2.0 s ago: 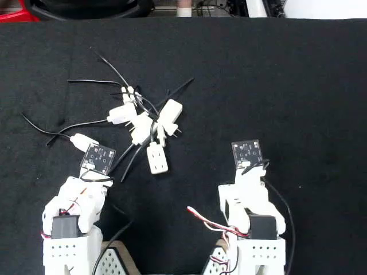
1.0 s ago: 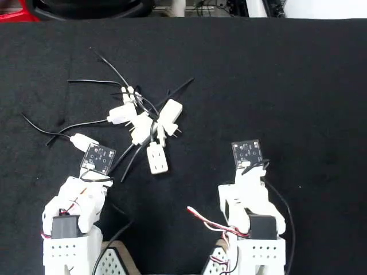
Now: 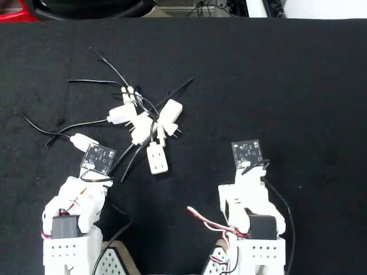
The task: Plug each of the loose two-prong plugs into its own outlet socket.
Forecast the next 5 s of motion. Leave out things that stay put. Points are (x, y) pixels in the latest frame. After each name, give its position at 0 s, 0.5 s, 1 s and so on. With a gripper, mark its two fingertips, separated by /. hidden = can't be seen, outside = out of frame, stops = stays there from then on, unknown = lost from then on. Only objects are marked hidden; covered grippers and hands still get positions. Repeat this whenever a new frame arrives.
white outlet socket with black cord: (85, 143) (85, 143) (85, 143) hidden hidden hidden (84, 168) (91, 165) (112, 155) (143, 186) (142, 205)
left gripper: (93, 178)/(90, 177) (93, 178)/(90, 177) (93, 178)/(90, 177) (94, 150)/(78, 150) (94, 141)/(73, 147) (92, 147)/(73, 160) (90, 152)/(73, 173) (97, 152)/(80, 176) (119, 144)/(103, 160) (155, 183)/(139, 172) (152, 204)/(140, 190)
right gripper: (244, 178)/(247, 177) (244, 178)/(247, 177) (244, 178)/(247, 177) (240, 179)/(243, 177) stops

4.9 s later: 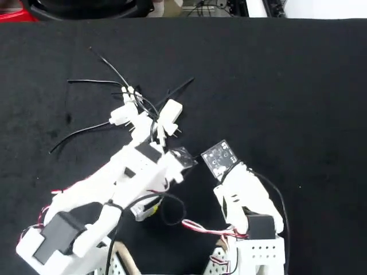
white outlet socket with black cord: (143, 210) (134, 182) (134, 176) stops
white outlet socket with black cord: (157, 158) (153, 150) stops
left gripper: (154, 210)/(142, 196) (143, 180)/(130, 166) (131, 170)/(115, 155) (101, 158)/(83, 151) (82, 160)/(64, 159) (82, 171)/(65, 171) (84, 175)/(67, 174) stops
right gripper: (238, 180)/(241, 178) (238, 180)/(241, 178) (238, 180)/(241, 178) (238, 179)/(242, 177) (222, 147)/(227, 144) (185, 117)/(194, 110) (163, 125)/(174, 115) (162, 127)/(170, 120) (165, 130)/(172, 125) (170, 134)/(176, 128) (174, 137)/(180, 132)

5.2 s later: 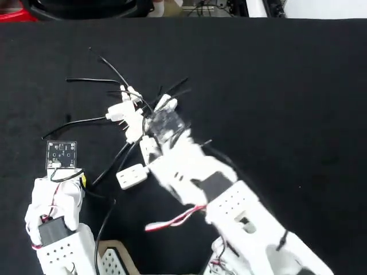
white outlet socket with black cord: (150, 152) hidden hidden (150, 152) hidden hidden hidden hidden hidden (150, 151) (157, 146)
white two-prong plug with black cord: hidden (132, 165) (126, 167) (117, 176) (121, 175) (126, 173) (129, 172) (129, 173) hidden hidden hidden
left gripper: (84, 175)/(67, 174) (84, 175)/(67, 174) (82, 165)/(65, 167) (76, 137)/(58, 145) (73, 146)/(56, 153) (70, 157)/(54, 163) (67, 167)/(53, 171) stops
right gripper: (164, 148)/(170, 144) (135, 168)/(141, 163) (128, 173)/(134, 167) (119, 183)/(125, 176) (123, 181)/(128, 174) (129, 178)/(133, 171) (133, 175)/(136, 168) (133, 177)/(136, 170) (134, 179)/(138, 172) (137, 182)/(140, 175) (145, 180)/(148, 173)

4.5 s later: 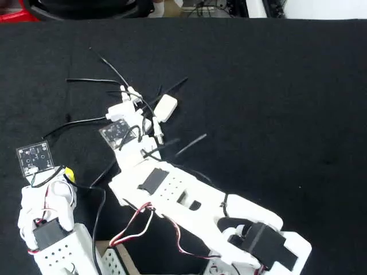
white outlet socket with black cord: hidden hidden hidden hidden hidden (176, 166) (182, 166) (182, 166) (186, 162) (204, 145) (216, 142)
white outlet socket with black cord: (150, 151) (157, 146) (164, 141) (169, 138) (174, 139) (180, 139) stops
white outlet socket with black cord: (165, 108) (165, 108) (165, 107) (166, 106) (168, 105) stops
white two-prong plug with black cord: (158, 131) (160, 128) (163, 125) (166, 122) (169, 121) (173, 120) (173, 120) hidden hidden (173, 120) (173, 120)
left gripper: (67, 167)/(53, 171) (67, 168)/(53, 172) (68, 169)/(53, 173) (68, 170)/(53, 173) (69, 170)/(54, 173) (70, 171)/(55, 174) (71, 171)/(55, 174) (72, 171)/(56, 174) (72, 171)/(56, 174) (78, 167)/(61, 169) (109, 148)/(87, 149)
right gripper: (137, 182)/(140, 175) (146, 179)/(149, 173) (154, 176)/(158, 170) (162, 174)/(165, 168) (173, 174)/(176, 167) (201, 170)/(206, 161) (207, 163)/(217, 153) (185, 165)/(201, 156) (183, 167)/(199, 159) (204, 151)/(220, 145) (216, 146)/(232, 140)

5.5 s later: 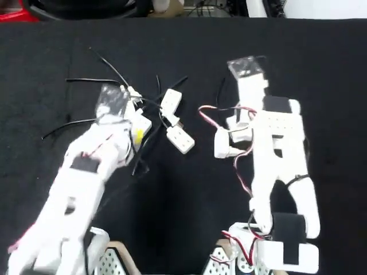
white outlet socket with black cord: (138, 129) (136, 128) (131, 141) (126, 154) hidden hidden hidden (120, 187) stops
left gripper: (141, 129)/(119, 122) (141, 134)/(122, 125) (137, 145)/(119, 135) (133, 156)/(116, 145) (111, 180)/(97, 166) (101, 199)/(90, 183) (103, 189)/(89, 180) (102, 169)/(82, 170) (103, 175)/(85, 174) (105, 180)/(87, 177) (105, 182)/(88, 178)
right gripper: (241, 127)/(257, 121) (244, 126)/(261, 120) (244, 127)/(261, 121) (244, 127)/(260, 121) (241, 129)/(258, 123) (221, 134)/(237, 125) (193, 131)/(207, 121) (166, 123)/(179, 112) (167, 124)/(177, 115) (168, 124)/(175, 118) (167, 120)/(173, 114)

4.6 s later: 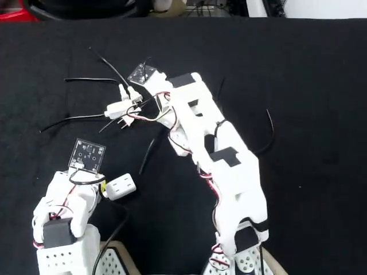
white outlet socket with black cord: (120, 187) (120, 187) (120, 188) (120, 190) (121, 192) (121, 193) stops
left gripper: (105, 182)/(88, 178) (105, 182)/(88, 178) (105, 182)/(88, 178) (105, 182)/(88, 178) (105, 182)/(88, 178) (106, 181)/(88, 178) (106, 181)/(88, 178) (106, 181)/(88, 178) (83, 153)/(63, 160) (59, 132)/(39, 148) (86, 125)/(66, 139)
right gripper: (168, 124)/(174, 119) (167, 119)/(173, 113) (166, 125)/(172, 120) (166, 151)/(171, 145) (166, 177)/(170, 170) (166, 186)/(170, 180) (166, 185)/(170, 178) (166, 183)/(170, 177) (181, 149)/(186, 144) (186, 128)/(192, 124) (166, 131)/(171, 126)

